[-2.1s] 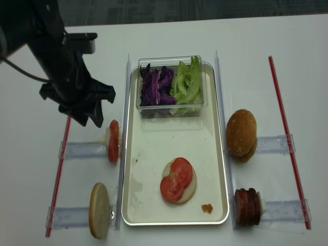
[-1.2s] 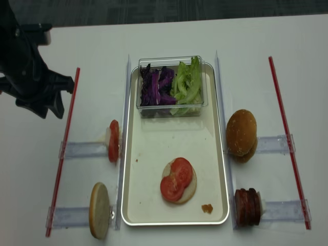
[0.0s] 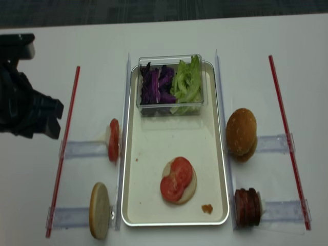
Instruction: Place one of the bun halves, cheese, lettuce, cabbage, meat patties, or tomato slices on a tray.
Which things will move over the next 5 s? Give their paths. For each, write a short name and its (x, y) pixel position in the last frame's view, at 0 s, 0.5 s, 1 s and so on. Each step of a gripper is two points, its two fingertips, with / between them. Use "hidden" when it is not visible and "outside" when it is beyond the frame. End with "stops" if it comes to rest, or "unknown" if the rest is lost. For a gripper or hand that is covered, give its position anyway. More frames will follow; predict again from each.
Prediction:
robot's left gripper: (19, 131)/(45, 132) (14, 140)/(41, 141) (5, 139)/(34, 141) outside/(26, 139) outside/(16, 139) outside/(24, 174) (3, 214)/(32, 219) (3, 217)/(32, 222) outside/(27, 221) outside/(29, 218) outside/(26, 217)

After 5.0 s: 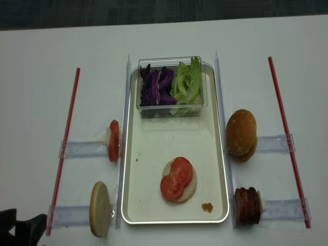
robot's left gripper: outside/(26, 217) outside/(18, 218) outside/(13, 222) outside/(13, 222) outside/(13, 222) outside/(14, 223) outside/(11, 224) outside/(2, 222) stops

